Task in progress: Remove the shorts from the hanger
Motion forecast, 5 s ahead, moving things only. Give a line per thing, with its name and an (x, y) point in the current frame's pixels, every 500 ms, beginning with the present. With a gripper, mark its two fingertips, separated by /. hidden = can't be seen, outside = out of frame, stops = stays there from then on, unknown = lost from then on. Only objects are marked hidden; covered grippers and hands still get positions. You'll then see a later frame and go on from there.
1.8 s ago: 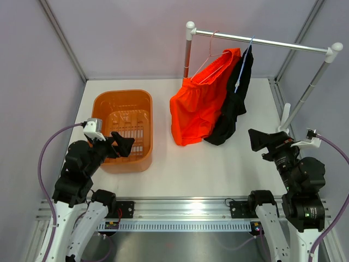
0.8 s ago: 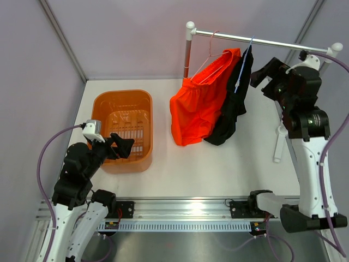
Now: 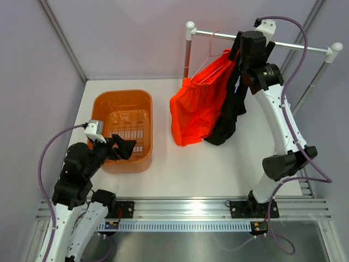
black shorts: (232, 101) (232, 101) (232, 101) (231, 101) (234, 100) (237, 102) (236, 135) (228, 155) (223, 161) stops
blue wire hanger: (244, 70) (244, 70) (243, 70) (242, 70) (245, 69) (251, 74) (247, 105) (230, 126) (222, 134) stops
robot's left gripper: (118, 138)/(135, 140) (118, 139)/(136, 141) (118, 139)/(136, 141) (118, 139)/(136, 141) (119, 139)/(136, 141) (119, 139)/(136, 141) (127, 138)/(143, 143) (161, 125)/(178, 137) (180, 119)/(200, 129) (191, 121)/(211, 131) (194, 124)/(209, 131)
robot's right gripper: (238, 52)/(256, 57) (239, 52)/(254, 57) (238, 56)/(250, 59) (244, 58)/(245, 58) (248, 58)/(249, 58) (256, 60)/(256, 60) (248, 92)/(249, 92) (230, 114)/(230, 114) (218, 122)/(218, 122) stops

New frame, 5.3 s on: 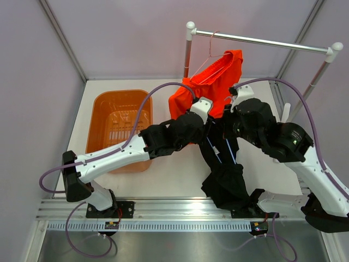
black shorts: (223, 162) (224, 161) (227, 165) (230, 171) (225, 197) (199, 154) (113, 103) (114, 122) (125, 133) stops
blue wire hanger: (221, 135) (223, 133) (228, 132) (232, 136) (235, 121) (242, 111) (244, 114) (248, 118) (251, 118) (258, 111) (252, 98)
robot's left gripper: (199, 127)/(208, 132) (199, 117)/(200, 117) (197, 107)/(198, 107) (204, 123)/(204, 123) (225, 179)/(226, 180) (186, 106)/(187, 107) (56, 26)/(57, 26) (127, 74)/(127, 75) (130, 103)/(137, 102) (128, 110)/(147, 105) (126, 117)/(146, 117)
robot's right gripper: (217, 124)/(218, 124) (222, 124)/(222, 124) (230, 127)/(230, 127) (236, 124)/(236, 124) (237, 102)/(237, 102) (247, 89)/(248, 89) (249, 91)/(249, 91) (251, 96)/(251, 96) (258, 96)/(259, 96) (266, 89)/(266, 89) (255, 78)/(255, 78)

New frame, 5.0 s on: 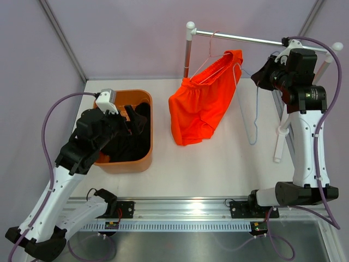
blue wire hanger: (251, 97) (255, 86) (260, 83) (262, 82) (261, 82) (267, 81) (267, 79) stops
robot's left gripper: (127, 118)/(146, 118) (127, 125)/(146, 128) (130, 131)/(148, 134) stops
robot's right gripper: (254, 77)/(254, 77) (259, 63)/(259, 63) (263, 62)/(263, 62) (266, 61)/(266, 61) (264, 64)/(265, 64) (261, 68)/(273, 72) (270, 63)/(285, 70) (216, 63)/(232, 67) (208, 54)/(222, 59) (205, 55)/(218, 60) (211, 54)/(214, 56)

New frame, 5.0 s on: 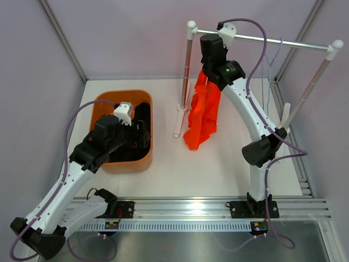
orange shorts: (204, 102) (205, 101) (207, 99) (211, 107) (213, 134) (212, 151) (211, 153) (212, 154) (212, 155) (210, 152) (210, 159)
pink wire hanger: (209, 68) (210, 67) (214, 66) (220, 78) (221, 110) (216, 132) (214, 134) (214, 135) (215, 135) (212, 132) (214, 128)
robot's left gripper: (131, 132)/(150, 136) (132, 132)/(150, 136) (131, 132)/(150, 136) (131, 132)/(150, 136) (156, 122)/(177, 128) (187, 116)/(207, 121) (189, 119)/(206, 122) (192, 120)/(203, 122) (194, 117)/(195, 117) (185, 100)/(185, 100) (187, 110)/(188, 110)
robot's right gripper: (212, 55)/(214, 55) (214, 55)/(215, 55) (219, 49)/(220, 49) (222, 64)/(222, 64) (221, 102)/(222, 102) (212, 123)/(213, 123) (212, 122)/(212, 122) (214, 124)/(215, 124) (217, 125)/(218, 125) (215, 128)/(216, 128) (220, 126)/(221, 126)

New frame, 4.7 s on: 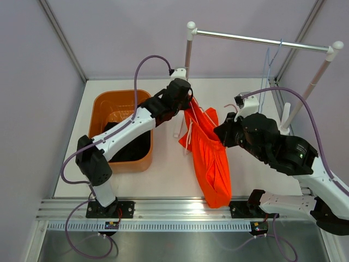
orange shorts: (209, 152) (212, 165) (204, 158) (145, 101) (132, 110) (134, 127) (135, 133) stops
pink wire hanger: (211, 132) (218, 126) (230, 108) (235, 107) (236, 111) (239, 115) (240, 117) (233, 109) (224, 94) (218, 78) (220, 71)
robot's left gripper: (184, 99)/(185, 99) (201, 130)/(202, 130) (202, 128)/(203, 129) (112, 26)/(113, 26) (110, 45)/(111, 45) (117, 115)/(117, 115) (124, 137)/(131, 130) (109, 116)/(123, 105) (111, 118)/(127, 113) (111, 123)/(129, 122) (113, 126)/(130, 125)
robot's right gripper: (215, 129)/(216, 129) (221, 120)/(222, 120) (235, 92)/(236, 92) (239, 96)/(240, 96) (238, 99)/(239, 99) (243, 103)/(243, 103) (244, 104)/(245, 104) (235, 99)/(236, 99) (227, 77)/(228, 77) (220, 64)/(220, 64) (222, 53)/(222, 53)

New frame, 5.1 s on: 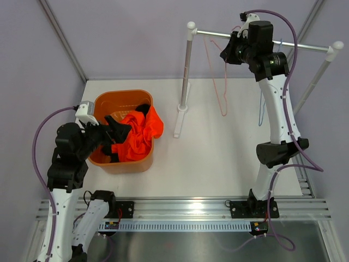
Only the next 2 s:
pink wire hanger: (220, 69) (220, 71) (225, 75) (224, 72) (222, 70)
robot's left gripper: (113, 126)/(131, 125) (114, 128)/(131, 127) (114, 128)/(131, 127) (113, 129)/(131, 128) (112, 134)/(130, 132)
robot's right gripper: (222, 55)/(223, 55) (222, 59)/(223, 59) (222, 61)/(227, 62) (229, 63)/(238, 64) (239, 102)/(258, 104)

